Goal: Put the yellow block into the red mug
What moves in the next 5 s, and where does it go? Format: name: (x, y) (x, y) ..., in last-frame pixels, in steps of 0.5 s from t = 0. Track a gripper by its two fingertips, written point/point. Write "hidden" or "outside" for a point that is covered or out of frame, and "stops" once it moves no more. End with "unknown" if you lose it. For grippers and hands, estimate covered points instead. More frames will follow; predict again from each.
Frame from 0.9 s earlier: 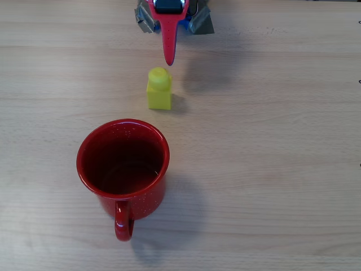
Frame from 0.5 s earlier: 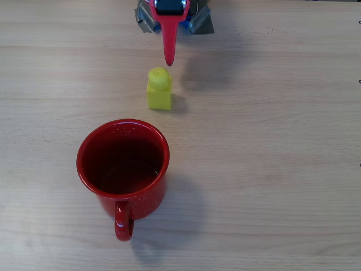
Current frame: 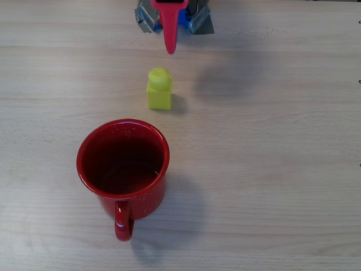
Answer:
yellow block: (160, 89) (160, 89) (160, 89) (160, 89) (160, 89) (160, 89) (160, 89) (160, 89) (161, 83) (160, 64) (158, 35)
red and blue gripper: (171, 53)/(171, 52) (163, 47)/(166, 45) (141, 68)/(155, 49) (134, 84)/(153, 55) (137, 96)/(157, 61) (140, 108)/(160, 69) (142, 117)/(160, 79) (147, 117)/(161, 81) (159, 102)/(162, 82) (159, 84)/(162, 65) (157, 59)/(160, 41)

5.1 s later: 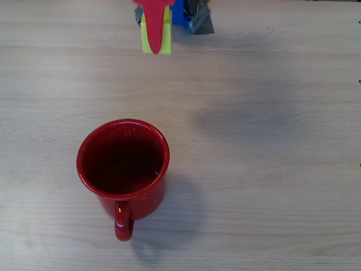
yellow block: (157, 26) (149, 53) (135, 91) (121, 129) (125, 147) (128, 165) (130, 172) stops
red and blue gripper: (156, 53)/(159, 34) (146, 82)/(151, 61) (130, 119)/(139, 96) (113, 155)/(127, 129) (106, 168)/(127, 133) (99, 181)/(127, 137) (101, 164)/(123, 133) (108, 128)/(115, 124) (121, 65)/(125, 65) (134, 18)/(138, 21) (152, 38)/(154, 39)

